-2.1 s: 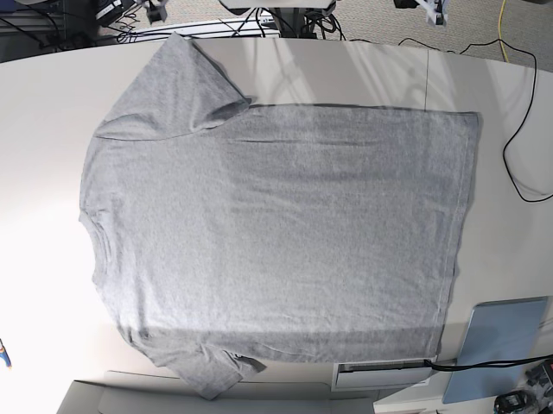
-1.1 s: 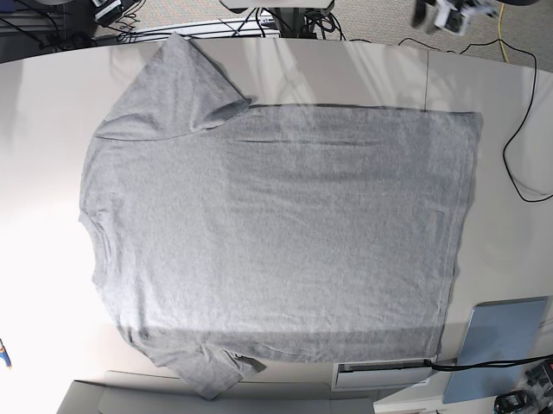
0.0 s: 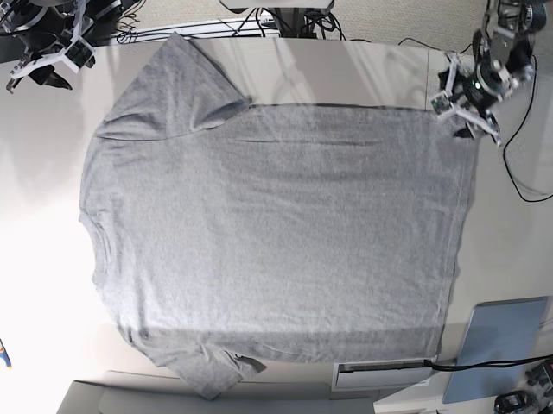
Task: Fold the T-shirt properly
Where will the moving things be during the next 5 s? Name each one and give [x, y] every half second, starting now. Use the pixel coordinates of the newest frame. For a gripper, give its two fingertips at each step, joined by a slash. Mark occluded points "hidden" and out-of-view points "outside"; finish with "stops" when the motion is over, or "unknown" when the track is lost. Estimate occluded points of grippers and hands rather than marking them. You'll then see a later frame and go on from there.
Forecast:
grey T-shirt: [266, 223] [266, 223] [265, 224] [265, 224] [265, 225] [264, 223] [259, 208] [261, 187] [263, 182] [263, 201] [264, 213]
robot's left gripper: [456, 138]/[442, 113] [463, 152]/[451, 128] [448, 133]/[448, 131] [448, 133]/[448, 131] [448, 133]/[448, 131] [448, 133]/[448, 131] [450, 122]/[450, 120] [457, 68]/[457, 67] [470, 87]/[469, 85] [466, 126]/[465, 124] [465, 149]/[464, 148]
robot's right gripper: [82, 62]/[63, 82] [77, 70]/[59, 90] [76, 79]/[61, 101] [120, 80]/[113, 101] [143, 94]/[136, 114] [149, 114]/[145, 127] [128, 99]/[127, 101] [115, 66]/[114, 68] [103, 95]/[102, 97] [99, 145]/[97, 147] [110, 166]/[109, 168]

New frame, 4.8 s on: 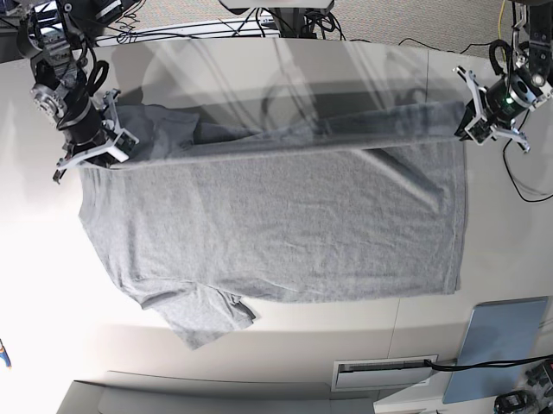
grey T-shirt: [264, 212] [264, 213] [264, 215] [264, 215] [264, 215] [263, 213] [261, 207] [257, 201] [256, 196] [260, 183] [262, 165]
robot's left gripper: [464, 141]/[462, 140] [466, 152]/[465, 150] [466, 163]/[464, 161] [460, 163]/[453, 156] [445, 159]/[444, 158] [429, 149]/[428, 149] [450, 112]/[449, 112] [454, 144]/[454, 144] [429, 139]/[428, 139] [433, 102]/[432, 102] [443, 64]/[443, 64]
robot's right gripper: [100, 161]/[99, 163] [121, 177]/[120, 179] [122, 183]/[121, 185] [123, 181]/[115, 193] [117, 179]/[113, 182] [107, 153]/[106, 153] [101, 126]/[100, 126] [100, 112]/[99, 112] [100, 111]/[100, 112] [101, 108]/[101, 109] [100, 95]/[100, 96]

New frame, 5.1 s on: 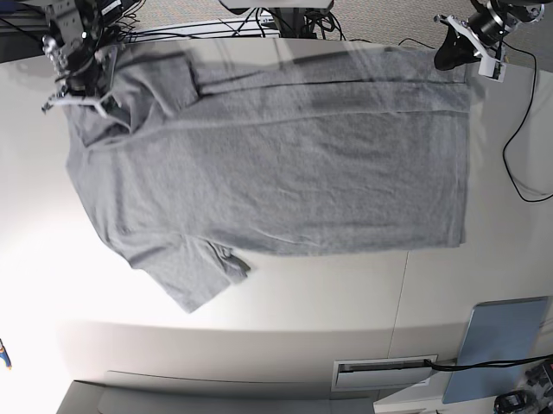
grey T-shirt: [262, 160] [261, 152] [261, 147] stops
robot's left gripper: [445, 63]/[445, 63] [445, 62]/[444, 61] [461, 15]/[461, 15] [522, 135]/[503, 132] [476, 219]/[458, 217] [461, 232]/[445, 233] [436, 226]/[433, 226] [435, 224]/[433, 224] [434, 224]/[432, 223] stops
robot's right gripper: [99, 87]/[98, 87] [82, 78]/[81, 78] [72, 107]/[71, 107] [82, 160]/[61, 169] [87, 170]/[65, 177] [86, 168]/[65, 176] [88, 170]/[66, 177] [102, 216]/[82, 223] [143, 249]/[125, 253] [143, 236]/[126, 240] [137, 240]/[136, 240]

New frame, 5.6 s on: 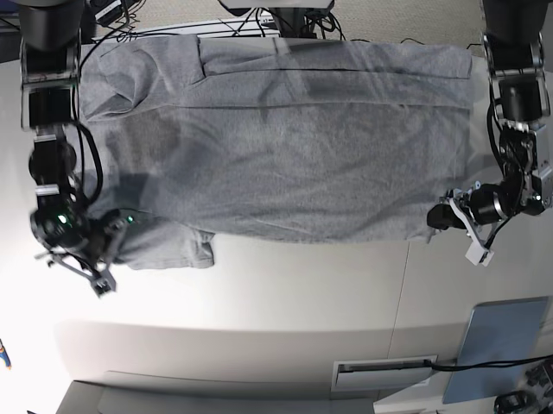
grey T-shirt: [261, 145] [261, 127] [261, 110] [261, 95] [261, 94] [261, 93] [261, 92] [279, 92] [284, 93] stops
robot's left gripper: [434, 225]/[432, 225] [456, 171]/[454, 171] [449, 119]/[448, 119] [449, 119]/[448, 119] [449, 119]/[448, 119] [449, 118]/[448, 118] [453, 118]/[442, 116] [478, 122]/[465, 120] [492, 121]/[479, 120] [490, 117]/[477, 116] [497, 111]/[483, 110]
robot's right gripper: [112, 251]/[112, 252] [90, 178]/[89, 179] [76, 121]/[75, 121] [78, 93]/[77, 94] [79, 84]/[78, 85] [89, 77]/[81, 82] [91, 85]/[72, 93] [91, 91]/[72, 100] [98, 93]/[79, 101] [131, 84]/[112, 93] [172, 66]/[154, 77]

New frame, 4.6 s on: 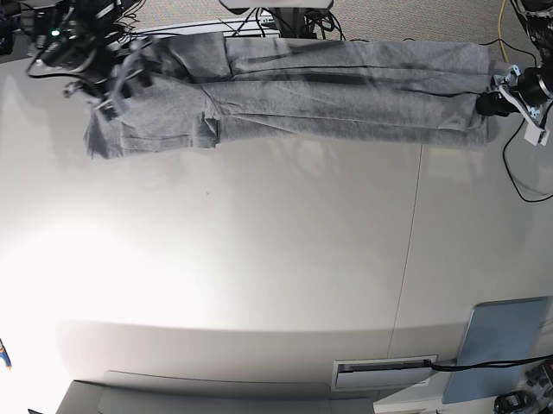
grey T-shirt: [284, 93] [284, 93] [283, 92] [283, 91] [267, 92] [251, 93] [235, 93] stops
robot's left gripper: [495, 115]/[481, 114] [496, 107]/[482, 106] [487, 105]/[478, 107] [477, 105]/[476, 105] [486, 125]/[484, 125] [399, 120]/[397, 119] [278, 106]/[275, 105] [249, 115]/[246, 113] [213, 116]/[197, 98] [294, 146]/[278, 129] [283, 137]/[267, 119]
robot's right gripper: [149, 77]/[130, 87] [172, 66]/[154, 77] [172, 66]/[154, 78] [172, 66]/[154, 77] [147, 91]/[129, 101] [123, 99]/[104, 107] [124, 101]/[105, 109] [124, 101]/[104, 109] [124, 101]/[104, 109] [91, 99]/[74, 102] [112, 86]/[96, 86]

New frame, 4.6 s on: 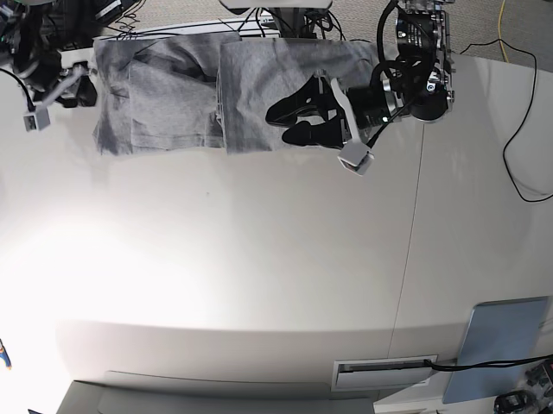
grey T-shirt: [232, 94] [232, 94] [232, 94] [194, 101] [191, 102] [220, 97] [229, 97] [232, 98] [233, 98] [235, 98] [241, 99]
robot's left gripper: [289, 141]/[274, 124] [283, 137]/[267, 119] [284, 137]/[268, 118] [290, 134]/[273, 116] [303, 121]/[283, 106] [288, 107]/[269, 92] [288, 106]/[269, 91] [334, 129]/[315, 117] [273, 104]/[259, 83] [240, 81]/[225, 58] [310, 112]/[302, 105]
robot's right gripper: [97, 98]/[82, 99] [113, 88]/[97, 87] [149, 87]/[135, 88] [109, 99]/[108, 99] [124, 116]/[122, 117] [243, 74]/[240, 76] [280, 76]/[263, 93] [272, 84]/[256, 102] [118, 134]/[97, 141] [107, 123]/[85, 129] [106, 120]/[85, 126]

